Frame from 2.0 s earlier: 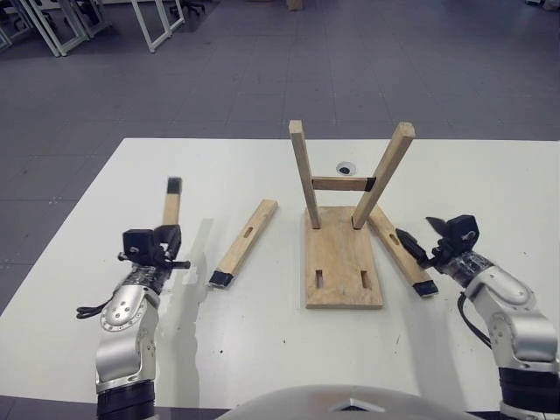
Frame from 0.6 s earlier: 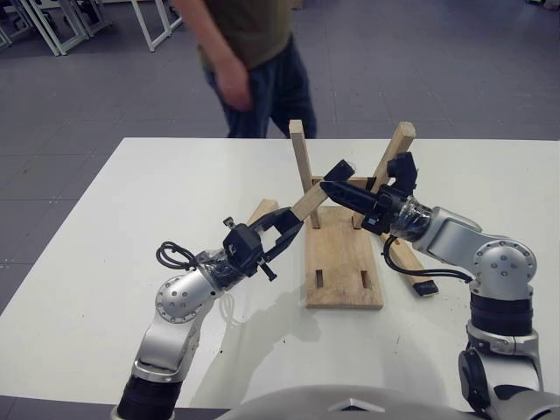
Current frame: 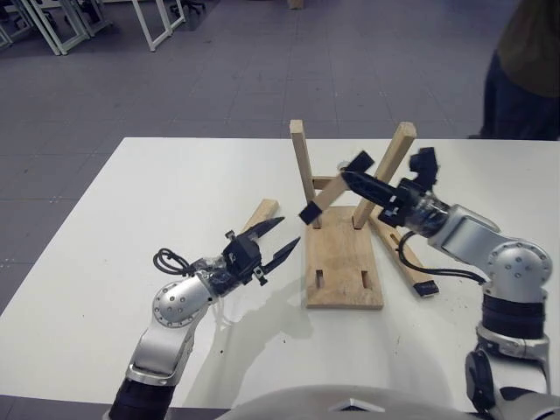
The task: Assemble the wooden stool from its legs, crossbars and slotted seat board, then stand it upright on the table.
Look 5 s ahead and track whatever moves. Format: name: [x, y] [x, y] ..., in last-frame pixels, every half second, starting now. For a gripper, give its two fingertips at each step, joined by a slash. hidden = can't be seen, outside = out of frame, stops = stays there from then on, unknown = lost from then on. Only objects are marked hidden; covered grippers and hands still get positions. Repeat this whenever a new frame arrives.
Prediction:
short wooden crossbar with black ends: [336, 187] [422, 213] [431, 211] [440, 209] [450, 207] [449, 207] [448, 207] [447, 207] [446, 207] [455, 185] [508, 77]
slotted wooden leg with black tip: [399, 248] [399, 248] [412, 244] [426, 241] [439, 238] [439, 238] [439, 238] [439, 238] [438, 239] [442, 219] [464, 123]
left gripper: [284, 217]/[300, 237] [266, 228]/[282, 244] [265, 227]/[281, 243] [264, 227]/[280, 242] [263, 226]/[279, 241] [261, 226]/[277, 241] [259, 227]/[275, 241] [257, 228]/[273, 242] [257, 229]/[273, 243] [254, 225]/[271, 239] [243, 202]/[263, 211]
right gripper: [341, 174]/[348, 170] [424, 203]/[434, 199] [433, 202]/[443, 197] [441, 201]/[452, 196] [449, 200]/[461, 194] [464, 151]/[479, 148] [478, 102]/[497, 102] [484, 82]/[506, 84] [454, 179]/[478, 178] [434, 239]/[461, 237] [453, 151]/[482, 155]

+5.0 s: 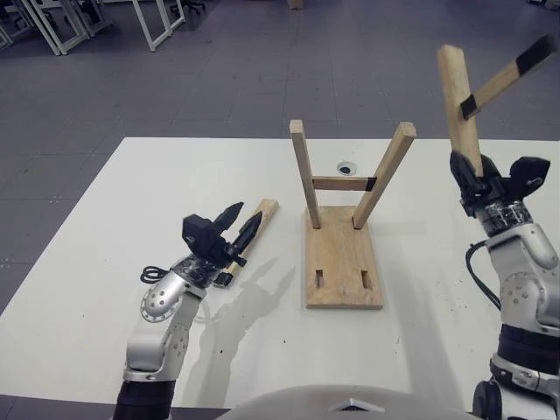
short wooden crossbar with black ends: [508, 77] [442, 19] [358, 72] [342, 93] [293, 103] [342, 210] [339, 231] [353, 249] [365, 255] stops
slotted wooden leg with black tip: [464, 123] [381, 73] [289, 132] [282, 155] [242, 156] [284, 220] [286, 237] [296, 245] [311, 248] stops
left gripper: [243, 202]/[263, 211] [292, 156]/[304, 157] [317, 155]/[329, 155] [318, 173]/[331, 174] [277, 168]/[286, 176] [295, 226]/[311, 248] [295, 241]/[309, 263] [306, 248]/[317, 273] [318, 248]/[326, 273] [280, 246]/[294, 266] [243, 244]/[262, 260]
right gripper: [453, 151]/[482, 155] [404, 134]/[423, 133] [349, 192]/[364, 182] [345, 207]/[356, 197] [357, 262]/[356, 247] [355, 283]/[360, 260] [356, 283]/[360, 259] [370, 278]/[375, 254] [383, 260]/[394, 241] [380, 264]/[391, 245] [376, 267]/[388, 249]

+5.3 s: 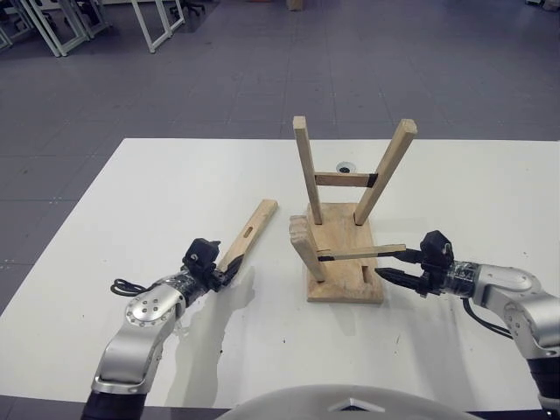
short wooden crossbar with black ends: [362, 253] [362, 253] [362, 253] [362, 253] [362, 253] [362, 253] [362, 253] [354, 253] [346, 254] [338, 255] [327, 231]
slotted wooden leg with black tip: [307, 248] [307, 248] [307, 248] [307, 248] [307, 248] [307, 248] [307, 248] [300, 245] [293, 242] [286, 240] [281, 212]
slotted wooden leg with black tip: [244, 242] [236, 166] [227, 90] [336, 91] [392, 103] [394, 110] [468, 108] [446, 156] [423, 203] [401, 250] [382, 241]
slotted seat board with two braced legs: [347, 223] [347, 223] [347, 223] [347, 223] [347, 223] [347, 223] [347, 223] [345, 224] [343, 225] [341, 227] [345, 210]
left gripper: [220, 242]/[243, 255] [214, 195]/[237, 202] [207, 148]/[231, 148] [266, 164]/[288, 178] [297, 178]/[318, 201] [298, 153]/[306, 179] [247, 236]/[263, 257] [254, 237]/[269, 259] [261, 239]/[276, 261] [268, 240]/[283, 263] [239, 47]/[276, 88]
right gripper: [374, 270]/[387, 252] [401, 221]/[406, 206] [428, 172]/[425, 161] [365, 145]/[349, 139] [325, 152]/[310, 146] [334, 149]/[322, 144] [417, 135]/[418, 126] [400, 182]/[403, 168] [382, 229]/[387, 211] [364, 276]/[372, 253] [348, 260]/[367, 242]

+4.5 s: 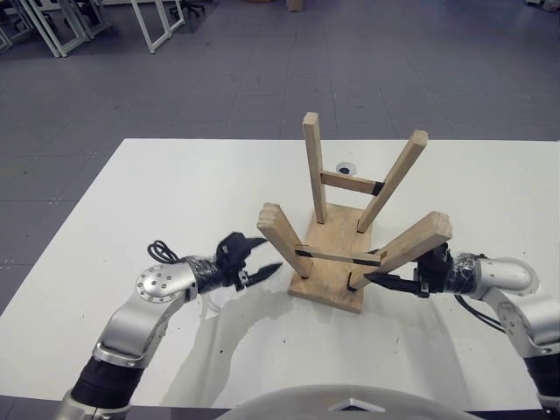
short wooden crossbar with black ends: [338, 255] [327, 231] [322, 226] [317, 223] [312, 222] [313, 219] [315, 214] [319, 204] [307, 195] [289, 183] [289, 177]
slotted wooden leg with black tip: [286, 240] [281, 212] [277, 202] [272, 198] [267, 198] [270, 196] [272, 191] [280, 181] [279, 169] [278, 157] [288, 151]
slotted wooden leg with black tip: [401, 250] [382, 241] [374, 233] [367, 228] [358, 224] [358, 221] [357, 218] [359, 212] [337, 211] [294, 207] [281, 199]
slotted seat board with two braced legs: [341, 227] [345, 210] [342, 204] [338, 200] [335, 199] [336, 197] [337, 195] [344, 190] [349, 190] [354, 194] [356, 196]
left gripper: [268, 240]/[283, 263] [239, 47]/[276, 88] [308, 152]/[327, 188] [334, 190]/[347, 223] [317, 202]/[328, 232] [325, 171]/[341, 203] [332, 167]/[346, 199] [295, 87]/[326, 123] [232, 23]/[280, 61] [181, 21]/[234, 54] [207, 152]/[234, 181]
right gripper: [364, 276]/[372, 253] [348, 260]/[367, 242] [343, 252]/[362, 236] [337, 248]/[356, 230] [333, 247]/[352, 227] [334, 244]/[352, 224] [333, 240]/[350, 220] [338, 236]/[354, 215] [331, 229]/[347, 204] [313, 225]/[326, 197] [372, 256]/[380, 231]

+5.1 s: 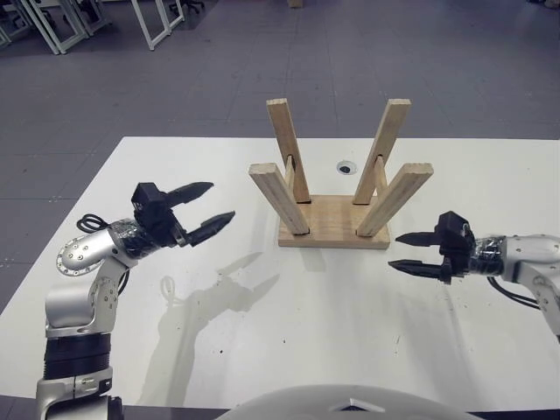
short wooden crossbar with black ends: [290, 177] [290, 177] [290, 177] [285, 218] [278, 230] [271, 232] [263, 234] [263, 235] [263, 236] [266, 229] hidden
slotted wooden leg with black tip: [289, 150] [289, 150] [289, 150] [285, 195] [275, 209] [264, 212] [254, 214] [254, 215] [255, 216] [260, 205] [268, 185]
slotted wooden leg with black tip: [280, 199] [280, 199] [281, 200] [270, 235] [267, 247] [267, 251] [267, 255] [266, 256] [265, 257] [268, 249] [272, 242]
slotted seat board with two braced legs: [355, 197] [355, 197] [356, 197] [367, 245] [360, 258] [348, 260] [335, 262] [334, 264] [333, 266] [335, 255] [339, 229]
left gripper: [213, 184]/[235, 212] [251, 166]/[261, 201] [269, 174]/[276, 197] [250, 200]/[262, 221] [238, 222]/[250, 243] [229, 242]/[239, 263] [220, 262]/[228, 283] [233, 271]/[240, 295] [245, 280]/[252, 306] [251, 272]/[257, 291] [242, 232]/[247, 243]
right gripper: [388, 262]/[395, 239] [404, 209]/[411, 181] [396, 200]/[406, 182] [421, 217]/[432, 199] [416, 234]/[422, 216] [401, 250]/[400, 232] [386, 266]/[379, 249] [384, 284]/[382, 260] [383, 302]/[384, 272] [386, 283]/[390, 263] [415, 229]/[421, 222]

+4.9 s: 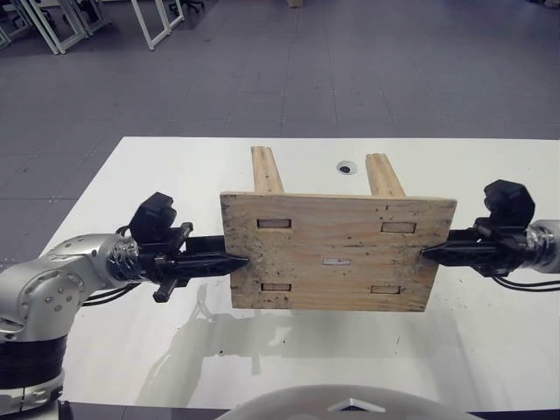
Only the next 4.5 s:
slotted wooden leg with black tip: [270, 186] [263, 181] [279, 164] [280, 165] [280, 165] [280, 165] [280, 171] stops
slotted wooden leg with black tip: [274, 246] [267, 228] [276, 197] [277, 200] [277, 200] [277, 200] [279, 212] stops
slotted seat board with two braced legs: [343, 243] [322, 171] [340, 151] [343, 153] [343, 153] [343, 153] [346, 164] [341, 163] stops
left gripper: [243, 242]/[249, 260] [235, 189]/[239, 173] [264, 134]/[267, 118] [267, 144]/[270, 108] [194, 90]/[191, 59] outside [262, 82]/[291, 81] [165, 94]/[208, 94] [199, 189]/[227, 192] [209, 197]/[236, 199]
right gripper: [420, 252]/[426, 239] [397, 135]/[403, 154] [382, 122]/[388, 136] [382, 116]/[384, 168] [439, 103]/[446, 134] outside [346, 83]/[384, 73] [411, 52]/[470, 50] [416, 211]/[451, 208] [406, 213]/[440, 210]

